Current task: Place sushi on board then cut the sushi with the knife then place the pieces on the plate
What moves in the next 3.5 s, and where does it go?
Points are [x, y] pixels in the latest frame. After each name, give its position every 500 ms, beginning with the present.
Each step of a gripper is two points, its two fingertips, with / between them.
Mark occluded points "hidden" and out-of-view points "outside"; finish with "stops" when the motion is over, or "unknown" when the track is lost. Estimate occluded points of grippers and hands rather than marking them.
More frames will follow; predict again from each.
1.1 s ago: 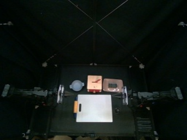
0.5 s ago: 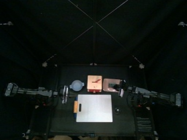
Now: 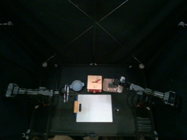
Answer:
dark green sushi roll: [112, 86] [112, 86] [112, 86] [112, 86] [112, 86] [112, 86] [112, 87] [109, 94]
robot's right gripper: [113, 83]/[113, 83] [111, 87]/[113, 81] [112, 88]/[113, 82] [112, 88]/[113, 83] [112, 88]/[113, 84] [112, 88]/[113, 84] [112, 90]/[113, 86] [109, 97]/[111, 93]

